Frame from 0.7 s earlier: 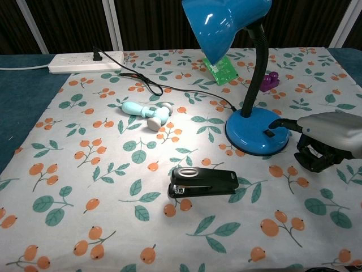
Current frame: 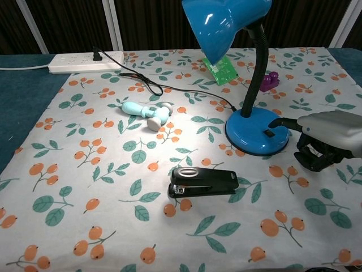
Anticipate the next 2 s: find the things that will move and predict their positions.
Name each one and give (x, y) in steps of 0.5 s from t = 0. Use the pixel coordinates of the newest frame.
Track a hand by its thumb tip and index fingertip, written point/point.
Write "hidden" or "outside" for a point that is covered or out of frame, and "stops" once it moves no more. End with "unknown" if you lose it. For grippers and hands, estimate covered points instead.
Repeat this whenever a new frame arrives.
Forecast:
five-fingered robot hand: (296, 154)/(270, 126) (296, 156)/(269, 129) (294, 158)/(266, 132) (295, 154)/(267, 128) (300, 130)/(273, 99)

